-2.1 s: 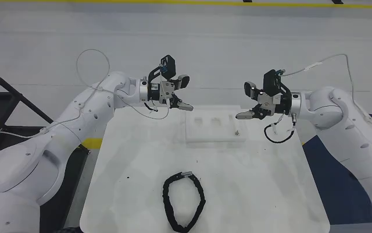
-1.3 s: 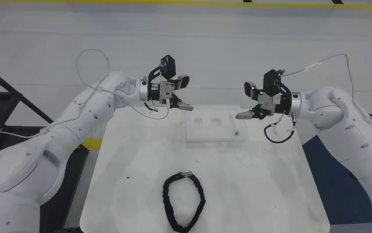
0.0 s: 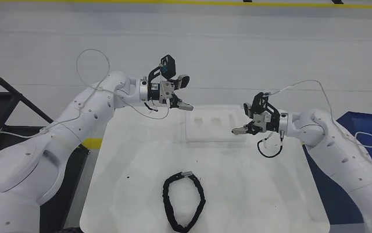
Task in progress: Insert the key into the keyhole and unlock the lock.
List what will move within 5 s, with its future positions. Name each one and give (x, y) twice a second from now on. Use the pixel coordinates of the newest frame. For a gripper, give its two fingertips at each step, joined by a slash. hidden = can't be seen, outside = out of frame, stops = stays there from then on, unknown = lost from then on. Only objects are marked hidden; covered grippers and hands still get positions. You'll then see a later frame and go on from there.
robot's right gripper: (232, 134)/(241, 109) (226, 137)/(241, 121) (224, 135)/(243, 128) (222, 136)/(242, 130) (221, 136)/(241, 130) (221, 138)/(241, 132) (229, 135)/(239, 131) (232, 136)/(238, 134) (234, 135)/(235, 135) (235, 130)/(235, 130) (234, 124)/(235, 124)

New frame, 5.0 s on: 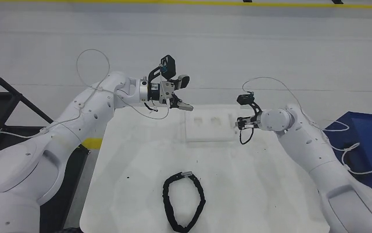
silver key: (235, 125) (228, 126) (225, 131) stops
robot's left gripper: (189, 80)/(193, 111) (189, 80)/(193, 111) (189, 80)/(193, 111) (189, 80)/(193, 111) (184, 101)/(188, 128) (185, 126)/(185, 156) (186, 152)/(183, 183) (185, 154)/(182, 184) (185, 152)/(184, 184) (187, 159)/(184, 190) (187, 162)/(185, 188)
robot's right gripper: (234, 124)/(235, 124) (226, 125)/(226, 125) (224, 132)/(224, 131) stops

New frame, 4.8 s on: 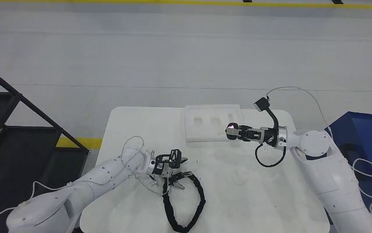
silver key: (225, 132) (225, 132) (225, 132) (222, 139) (230, 149) (235, 149) (236, 147) (239, 148) stops
black chain lock: (184, 202) (184, 201) (185, 198) (188, 181) (200, 172) (211, 160) (210, 164) (216, 162) (220, 161) stops
robot's left gripper: (187, 159)/(184, 191) (188, 168)/(187, 182) (191, 168)/(191, 169) (196, 155)/(196, 156) (211, 153)/(211, 154) (219, 149)/(219, 150) (222, 149)/(222, 151) (230, 148)/(230, 149) stops
robot's right gripper: (224, 131)/(224, 131) (224, 131)/(224, 131) (224, 131)/(224, 131) (221, 138)/(221, 138) (229, 149)/(230, 149) (234, 148)/(234, 148) (234, 147)/(235, 147) (234, 150)/(235, 150) (238, 147)/(239, 146) stops

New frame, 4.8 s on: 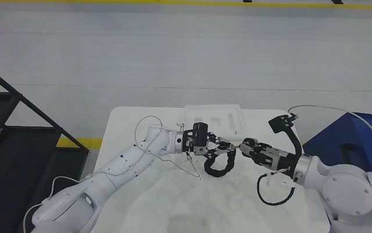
robot's right gripper: (238, 146)/(238, 146) (237, 145)/(238, 145) (236, 146)/(236, 146) (235, 144)/(236, 144) (235, 145)/(236, 145) (237, 143)/(238, 143) (235, 144)/(235, 143) (235, 143)/(235, 143) (235, 143)/(235, 143) (232, 144)/(233, 144) (222, 151)/(247, 134)

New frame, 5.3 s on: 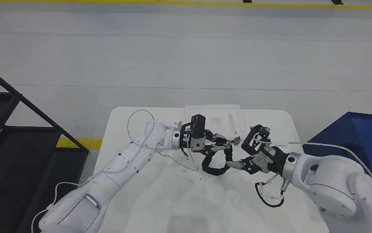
silver key: (234, 142) (235, 141) (235, 144) (234, 148) (235, 149) (235, 149) (235, 149) (235, 150) (233, 151) (227, 162) (223, 180)
black chain lock: (217, 158) (217, 158) (217, 159) (217, 161) (217, 161) (217, 161) (217, 161) (218, 163) (220, 165) (219, 169) (216, 176)
robot's left gripper: (228, 144)/(228, 145) (228, 145)/(228, 146) (227, 149)/(227, 150) (228, 149)/(228, 150) (231, 151)/(231, 152) (229, 152)/(229, 153) (228, 152)/(228, 153) (229, 153)/(229, 154) (229, 153)/(229, 154) (221, 164)/(221, 165) (219, 170)/(218, 187)
robot's right gripper: (225, 167)/(247, 132) (226, 171)/(246, 136) (227, 174)/(245, 137) (222, 181)/(237, 142) (229, 176)/(244, 137) (236, 166)/(243, 131) (233, 154)/(235, 144) (233, 150)/(234, 149) (232, 150)/(233, 149) (234, 162)/(243, 134) (239, 162)/(250, 128)

